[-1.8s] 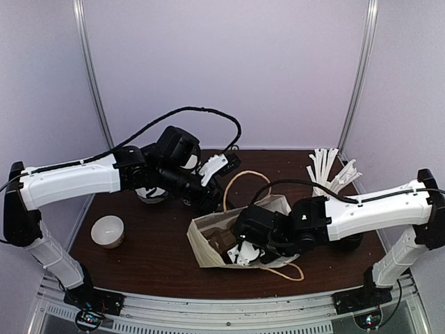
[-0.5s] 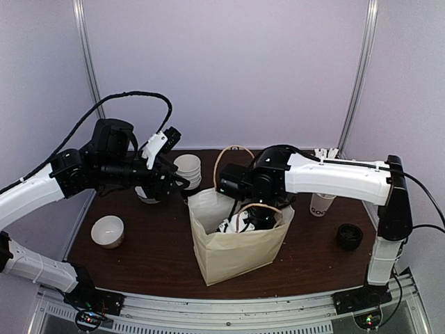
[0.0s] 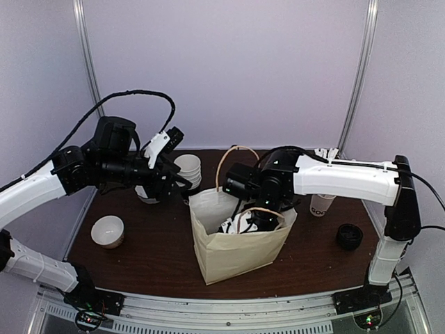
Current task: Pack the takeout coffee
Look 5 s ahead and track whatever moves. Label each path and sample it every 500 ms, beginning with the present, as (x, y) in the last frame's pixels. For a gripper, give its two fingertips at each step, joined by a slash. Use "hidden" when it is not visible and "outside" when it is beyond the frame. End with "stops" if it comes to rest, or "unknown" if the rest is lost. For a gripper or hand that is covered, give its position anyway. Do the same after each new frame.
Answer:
paper bag with handles: (241, 235) (238, 234) (237, 234) (238, 234) (237, 233) (237, 233) (239, 235) (241, 238) (242, 237) (242, 236) (232, 226)
robot's left gripper: (180, 170)/(191, 185) (192, 179)/(200, 194) (200, 179)/(206, 190) (209, 179)/(214, 190) (209, 183)/(214, 193) (210, 186)/(215, 196) (211, 182)/(216, 191) (215, 177)/(219, 187) (223, 190)/(225, 198) (226, 189)/(226, 191) (226, 180)/(226, 180)
robot's right gripper: (260, 250)/(252, 229) (258, 250)/(252, 229) (258, 249)/(252, 228) (258, 249)/(252, 228) (253, 246)/(246, 220) (250, 241)/(242, 211) (252, 236)/(244, 205) (256, 227)/(247, 194) (271, 211)/(262, 174) (311, 168)/(315, 136) (322, 168)/(335, 150)

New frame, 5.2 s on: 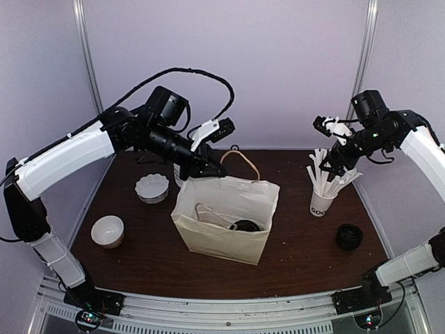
paper bag with handles: (226, 219) (214, 217) (208, 222) (208, 239) (209, 250) (208, 239) (205, 221) (203, 209) stops
coffee cup with black lid: (243, 235) (232, 230) (226, 231) (225, 238) (226, 243) (225, 239) (225, 237) hidden hidden hidden hidden
brown cardboard cup carrier: hidden (207, 229) (206, 234) (204, 240) (204, 243) (204, 241) (204, 239) hidden hidden hidden hidden
white wrapped straw: (323, 178) (323, 178) (323, 178) (323, 178) (323, 178) (323, 178) (323, 178) (320, 181) (318, 184) (317, 177) (310, 158)
robot's left gripper: (226, 173)/(226, 174) (209, 169)/(209, 169) (200, 192)/(200, 194) (194, 199)/(197, 217) (199, 212)/(201, 233) (200, 207)/(203, 228) (185, 170)/(196, 192) (180, 158)/(195, 180) (160, 136)/(177, 158) (156, 138)/(174, 160) (154, 129)/(172, 151)
robot's right gripper: (321, 167)/(333, 150) (318, 169)/(330, 153) (314, 174)/(325, 158) (313, 177)/(323, 162) (312, 178)/(322, 163) (314, 179)/(323, 163) (318, 177)/(326, 162) (313, 179)/(321, 168) (305, 172)/(308, 168) (309, 163)/(309, 163) (322, 131)/(322, 131)

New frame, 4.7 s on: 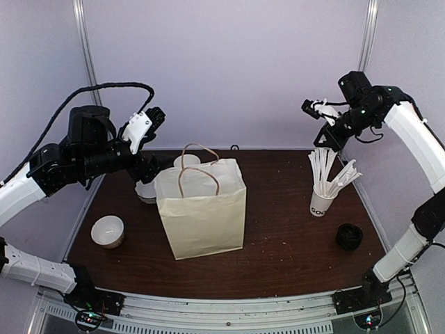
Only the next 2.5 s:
white wrapped straw: (318, 172) (304, 145) (275, 129) (227, 140) hidden (178, 213)
robot's left gripper: (154, 136)/(172, 159) (151, 126)/(171, 146) (130, 116)/(154, 132) (116, 119)/(141, 134) (113, 128)/(138, 144) (126, 129)/(151, 146)
robot's right gripper: (316, 145)/(316, 145) (324, 116)/(324, 116) (289, 91)/(289, 91) (219, 113)/(219, 113) (189, 166)/(194, 147) (282, 116)/(295, 95)

